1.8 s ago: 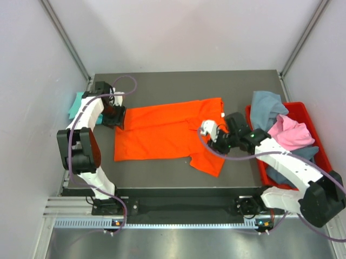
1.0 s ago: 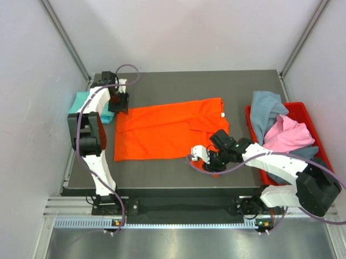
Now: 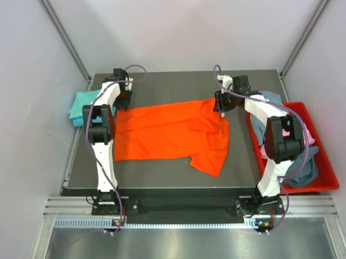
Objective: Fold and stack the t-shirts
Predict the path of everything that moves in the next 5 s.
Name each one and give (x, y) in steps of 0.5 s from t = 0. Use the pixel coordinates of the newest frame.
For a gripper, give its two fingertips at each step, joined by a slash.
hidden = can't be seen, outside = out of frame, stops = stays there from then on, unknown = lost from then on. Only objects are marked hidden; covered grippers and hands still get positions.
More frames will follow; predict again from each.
orange t-shirt: (175, 133) (175, 133) (175, 133) (175, 133) (175, 133) (175, 133) (175, 133) (175, 133) (177, 132) (178, 129) (178, 125)
robot's left gripper: (120, 109)/(126, 110) (122, 110)/(123, 111) (122, 110)/(122, 110) (122, 110)/(122, 110) (123, 111)/(123, 111) (125, 106)/(125, 106) (116, 106)/(123, 108) (116, 109)/(122, 111) (119, 111)/(124, 112) (125, 109)/(125, 109) (126, 103)/(126, 103)
robot's right gripper: (214, 110)/(220, 108) (219, 107)/(225, 106) (221, 100)/(226, 100) (219, 101)/(223, 101) (221, 103)/(221, 103) (221, 103)/(221, 103) (221, 103)/(221, 103) (222, 103)/(222, 103) (223, 102)/(224, 102) (225, 101)/(226, 101) (227, 98)/(227, 98)

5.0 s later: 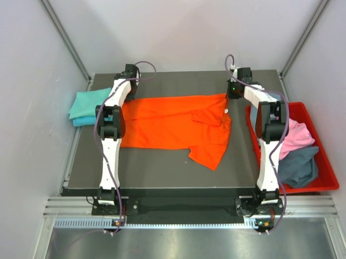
robot's left gripper: (126, 102)/(126, 102) (124, 97)/(130, 99) (116, 94)/(127, 96) (118, 120)/(127, 121) (114, 115)/(123, 116) (108, 115)/(118, 115) (106, 116)/(115, 116) (110, 140)/(121, 138) (107, 140)/(118, 138) (113, 141)/(119, 139) (119, 144)/(119, 144)
robot's right gripper: (227, 98)/(227, 98) (225, 97)/(229, 97) (229, 98)/(237, 95) (211, 153)/(213, 146) (213, 170)/(212, 164) (213, 171)/(212, 166) (210, 170)/(209, 168) (212, 164)/(212, 164) (212, 159)/(212, 159) (213, 157)/(213, 157) (214, 156)/(214, 153)

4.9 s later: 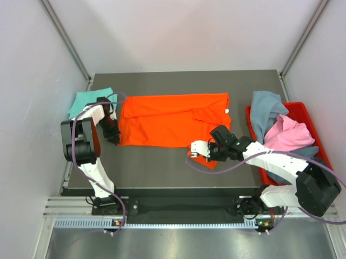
orange t-shirt: (178, 124) (178, 124) (178, 124) (178, 124) (178, 124) (178, 117) (177, 114) (177, 112) stops
robot's left gripper: (118, 144)/(120, 144) (119, 144)/(119, 144) (119, 144)/(119, 144) (119, 143)/(119, 143) (119, 143)/(119, 143) (118, 124)/(118, 124) (122, 116)/(122, 116) (120, 110)/(120, 110) (122, 105)/(122, 105) (114, 106)/(124, 106) (115, 113)/(126, 113)
robot's right gripper: (214, 155)/(214, 154) (215, 165)/(214, 158) (212, 168)/(210, 160) (212, 170)/(211, 164) (212, 165)/(212, 165) (216, 134)/(216, 134) (216, 110)/(216, 110) (214, 97)/(214, 97) (212, 95)/(212, 95) (212, 94)/(217, 88) (213, 110)/(218, 106)

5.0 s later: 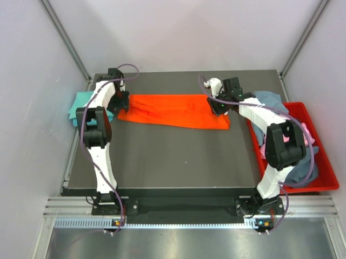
orange t-shirt: (176, 111) (177, 111) (178, 113) (177, 115) (177, 117) (177, 119) (176, 119) (176, 118) (176, 117) (179, 120) (184, 123)
robot's left gripper: (115, 114)/(126, 113) (121, 118)/(121, 118) (123, 128)/(123, 128) (138, 138)/(138, 138) (142, 150)/(146, 151) (140, 131)/(145, 133) (127, 121)/(134, 122) (127, 126)/(134, 127) (130, 133)/(134, 134) (141, 145)/(141, 145) (155, 154)/(155, 154)
robot's right gripper: (213, 112)/(219, 108) (215, 118)/(220, 115) (215, 117)/(220, 114) (211, 102)/(215, 100) (210, 95)/(216, 93) (219, 104)/(225, 105) (218, 113)/(224, 116) (221, 109)/(222, 110) (220, 97)/(221, 97) (218, 90)/(218, 90) (214, 86)/(216, 87)

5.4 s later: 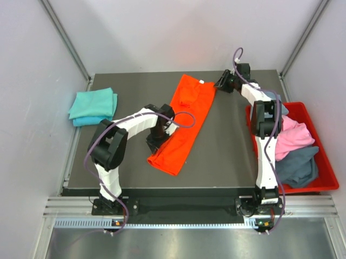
orange t-shirt: (184, 124) (183, 125) (183, 125) (183, 125) (184, 125) (188, 125) (191, 125) stops
robot's left gripper: (154, 154)/(154, 154) (161, 141)/(165, 145) (172, 161)/(176, 167) (175, 167)/(179, 174) (181, 171)/(181, 171) (198, 169)/(198, 169) (208, 165)/(209, 168) (203, 143)/(207, 154) (173, 117)/(182, 126) (164, 150)/(172, 147) (167, 161)/(174, 157)
robot's right gripper: (214, 87)/(218, 89) (215, 90)/(219, 92) (217, 89)/(222, 92) (217, 89)/(222, 91) (218, 89)/(223, 91) (217, 91)/(222, 93) (218, 90)/(222, 93) (239, 73)/(245, 77) (230, 124)/(235, 128) (222, 160)/(227, 165) (215, 161)/(220, 167)

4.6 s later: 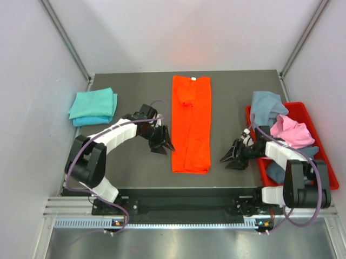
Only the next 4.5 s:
orange t-shirt: (191, 125) (191, 125) (191, 125) (191, 125) (191, 125) (191, 124) (192, 116) (192, 106) stops
robot's left gripper: (167, 154)/(174, 150) (167, 161)/(174, 157) (169, 166)/(176, 162) (172, 167)/(177, 164) (174, 169)/(174, 169) (170, 168)/(170, 168) (175, 142)/(175, 142) (175, 113)/(175, 113) (174, 103)/(174, 103) (175, 104)/(175, 104)
robot's right gripper: (220, 161)/(225, 167) (213, 161)/(219, 167) (204, 163)/(209, 168) (204, 165)/(208, 169) (207, 168)/(207, 169) (211, 169)/(211, 169) (215, 147)/(215, 147) (217, 114)/(218, 114) (213, 101)/(213, 101) (209, 101)/(209, 101)

